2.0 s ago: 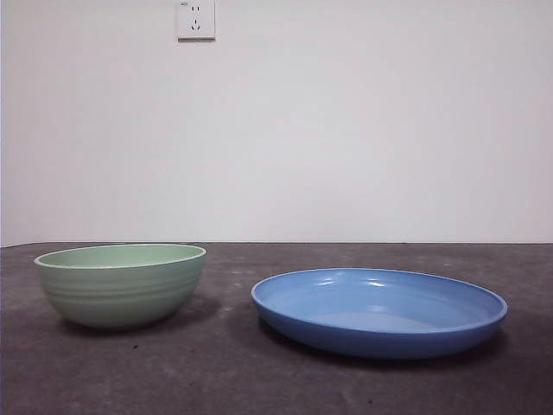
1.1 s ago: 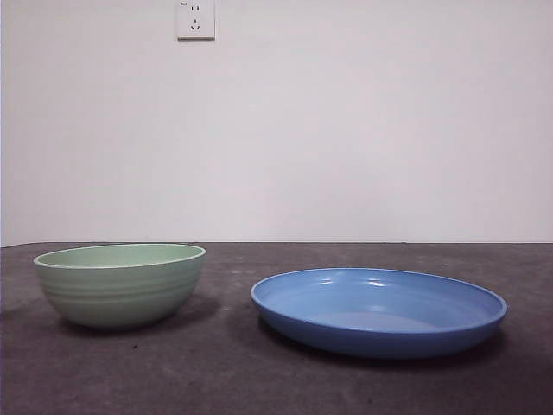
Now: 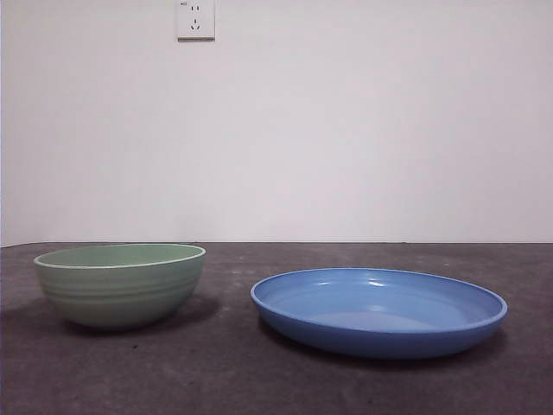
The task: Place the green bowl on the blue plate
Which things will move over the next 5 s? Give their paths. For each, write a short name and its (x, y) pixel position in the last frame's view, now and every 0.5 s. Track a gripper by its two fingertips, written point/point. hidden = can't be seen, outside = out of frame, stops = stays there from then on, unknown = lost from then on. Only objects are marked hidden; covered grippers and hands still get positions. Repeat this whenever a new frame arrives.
green bowl: (120, 285) (120, 285) (120, 285) (120, 285) (120, 285) (120, 285) (120, 285) (120, 285) (123, 285) (119, 286) (181, 207)
left gripper: outside (82, 2)/(86, 0) (70, 18)/(79, 7) (38, 63)/(74, 0) (0, 84)/(84, 31) (6, 188)/(96, 159) (8, 271)/(101, 253) (26, 297)/(96, 282) (46, 290)/(71, 284) (48, 284)/(66, 281) (112, 198)/(124, 195)

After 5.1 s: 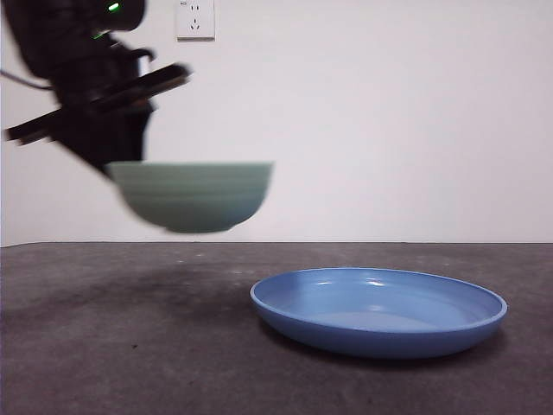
green bowl: (190, 196) (274, 196) (335, 227) (357, 260) (364, 280) (368, 284) stops
left gripper: (121, 186)/(132, 182) (206, 194)/(217, 190) (265, 229)/(275, 224) (285, 260)/(295, 255) (287, 271)/(312, 264) (234, 216)/(299, 202) (196, 93)/(276, 61) outside outside outside outside

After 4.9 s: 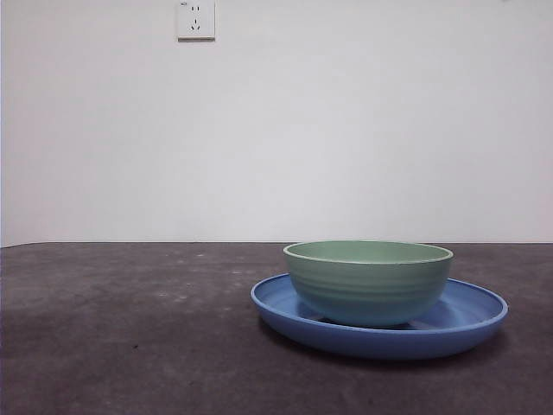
green bowl: (368, 284) (368, 284) (368, 284) (368, 284) (368, 284) (375, 278) (297, 221) (234, 277) (234, 287) stops
blue plate: (378, 313) (378, 313) (378, 313) (378, 313) (378, 313) (383, 308) (303, 247) (239, 307) (236, 316) stops
right gripper: outside (461, 143)/(547, 214) (459, 202)/(525, 253) (454, 260)/(500, 291) (454, 298)/(485, 311) (467, 308)/(480, 312) (390, 242)/(398, 244) (338, 293)/(346, 295) (322, 286)/(356, 306) (360, 96)/(428, 146) (454, 3)/(507, 40)

